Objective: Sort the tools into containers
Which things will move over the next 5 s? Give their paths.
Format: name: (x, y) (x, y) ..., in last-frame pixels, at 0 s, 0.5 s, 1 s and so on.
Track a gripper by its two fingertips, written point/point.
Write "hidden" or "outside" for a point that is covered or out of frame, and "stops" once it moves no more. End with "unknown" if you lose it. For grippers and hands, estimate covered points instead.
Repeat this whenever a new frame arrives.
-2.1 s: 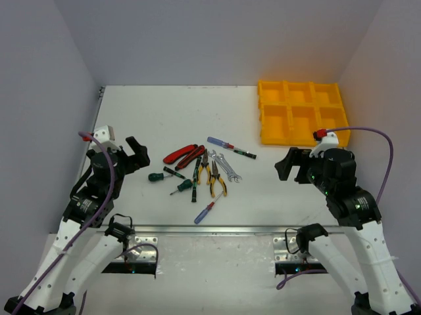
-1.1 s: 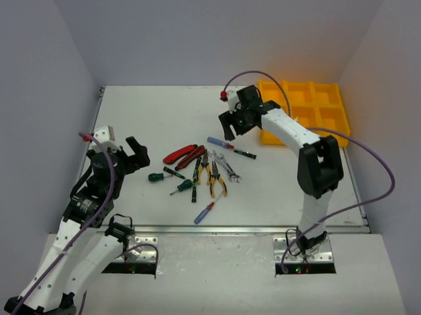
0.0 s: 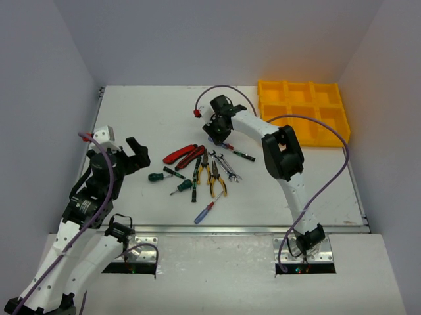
blue and red screwdriver: (224, 144) (230, 139) (249, 95) hidden hidden hidden (274, 91) stops
black and green precision screwdriver: (241, 154) (231, 163) (231, 163) (231, 163) (231, 163) (231, 163) (231, 163) hidden hidden (231, 163) (231, 163)
robot's right gripper: (215, 143)/(218, 140) (220, 133)/(222, 131) (260, 68)/(263, 68) (271, 55)/(274, 56) (271, 76)/(274, 77) (273, 61)/(288, 66) (259, 48)/(285, 51) (223, 153)/(245, 152) (201, 191)/(224, 197) (199, 210)/(207, 213) (203, 215)/(205, 216)

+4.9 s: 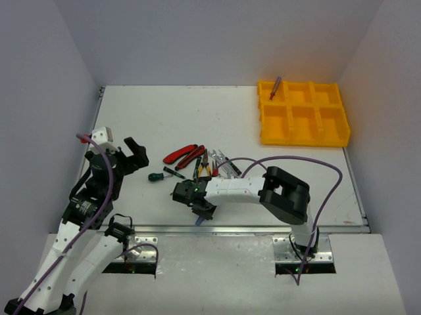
blue and red screwdriver: (207, 210) (207, 208) hidden hidden hidden (262, 96) hidden (262, 96) stops
black and green precision screwdriver: (231, 163) (231, 163) (231, 163) (231, 163) (231, 163) (231, 163) (231, 163) (231, 163) (233, 162) (237, 156) (272, 110)
robot's right gripper: (203, 215)/(205, 216) (198, 200)/(201, 201) (256, 117)/(259, 118) (272, 70)/(275, 70) (268, 88)/(271, 89) (266, 69)/(285, 75) (227, 132)/(247, 125) (231, 164)/(242, 159) (235, 166)/(238, 164) (236, 163)/(238, 162) (272, 112)/(273, 111)

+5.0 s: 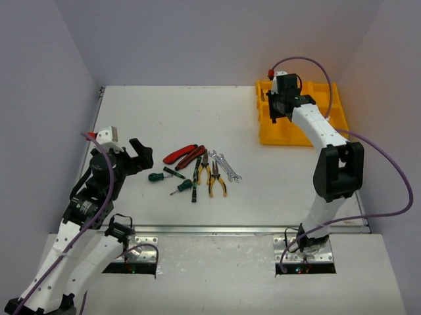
black and green precision screwdriver: (272, 110) (272, 120) (268, 129) (268, 129) (268, 129) (268, 129) hidden hidden (268, 129) stops
black and green precision screwdriver: (194, 189) (194, 189) (194, 189) (194, 189) (194, 189) (194, 189) (218, 157) (242, 124) (267, 117) (275, 122) (274, 128)
robot's left gripper: (126, 153)/(151, 149) (126, 154)/(151, 149) (126, 154)/(151, 149) (127, 154)/(152, 150) (127, 154)/(152, 150) (126, 154)/(151, 150) (127, 154)/(152, 150) (128, 154)/(152, 150) (128, 154)/(152, 150) (129, 154)/(154, 150) (149, 166)/(168, 156)
robot's right gripper: (271, 113)/(273, 113) (272, 123)/(276, 122) (263, 120)/(278, 118) (218, 168)/(223, 166) (198, 177)/(203, 175) (188, 190)/(194, 189) (194, 192)/(196, 192) (209, 162)/(210, 162) (268, 118)/(269, 118) (268, 130)/(283, 122) (271, 108)/(293, 110)

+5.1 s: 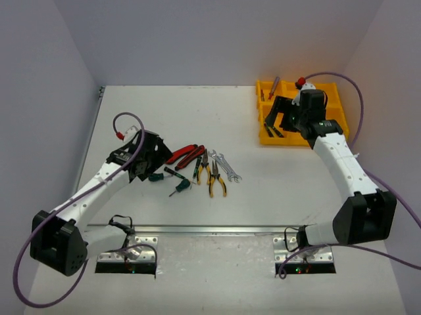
black and green precision screwdriver: (177, 174) (177, 174) (178, 175) (178, 173) (182, 156) (201, 156) (231, 150) hidden hidden (271, 127) (271, 126)
robot's left gripper: (151, 171)/(169, 158) (166, 174)/(172, 168) (168, 174)/(173, 169) (171, 170)/(172, 169) (171, 149)/(172, 147) (208, 148)/(210, 147) (186, 146)/(205, 140) (166, 155)/(189, 152) (167, 160)/(190, 159) (171, 165)/(194, 164) (194, 160)/(201, 161)
robot's right gripper: (266, 120)/(287, 124) (251, 164)/(269, 169) (248, 166)/(266, 170) (247, 167)/(266, 171) (233, 167)/(248, 166) (200, 170)/(207, 166) (216, 155)/(218, 154) (275, 118)/(277, 117) (276, 116)/(281, 114) (268, 117)/(285, 113) (256, 141)/(273, 141)

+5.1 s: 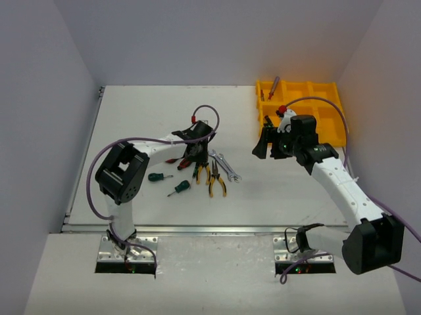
black and green precision screwdriver: (196, 170) (196, 170) (202, 167) (222, 160) (244, 140) (261, 124) (269, 120) (270, 126) hidden (270, 127) (270, 127)
robot's left gripper: (197, 160)/(202, 161) (198, 162)/(200, 162) (202, 147)/(204, 147) (225, 148)/(226, 148) (192, 141)/(213, 138) (160, 154)/(185, 157) (159, 161)/(183, 166) (150, 160)/(175, 162) (140, 159)/(166, 158) (142, 159)/(167, 158) (155, 158)/(178, 159)
robot's right gripper: (253, 151)/(269, 151) (251, 149)/(266, 147) (231, 161)/(243, 157) (215, 164)/(220, 160) (229, 149)/(230, 149) (277, 114)/(279, 114) (270, 117)/(279, 111) (256, 111)/(279, 107) (239, 163)/(260, 162) (216, 173)/(238, 168) (216, 171)/(239, 168)

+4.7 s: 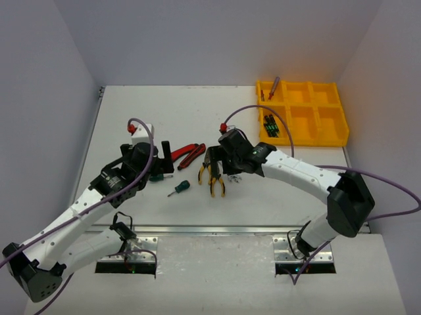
red utility knife: (180, 153) (180, 153) (180, 153) (180, 152) (180, 151) (179, 149) (180, 145) (181, 142) (182, 140) (207, 128) (214, 134)
robot's left gripper: (143, 159)/(168, 159) (160, 157)/(183, 159) (160, 153)/(180, 154) (163, 159)/(177, 160) (166, 160)/(177, 160) (169, 160)/(178, 160) (173, 158)/(181, 157) (173, 153)/(187, 154) (176, 150)/(182, 150) (202, 136)/(208, 136) (211, 146)/(216, 147)
robot's right gripper: (212, 173)/(234, 169) (220, 173)/(243, 169) (225, 187)/(245, 180) (221, 187)/(241, 180) (221, 187)/(240, 179) (219, 188)/(238, 180) (219, 189)/(238, 181) (219, 189)/(237, 181) (219, 189)/(238, 181) (212, 165)/(232, 161) (213, 129)/(227, 130)

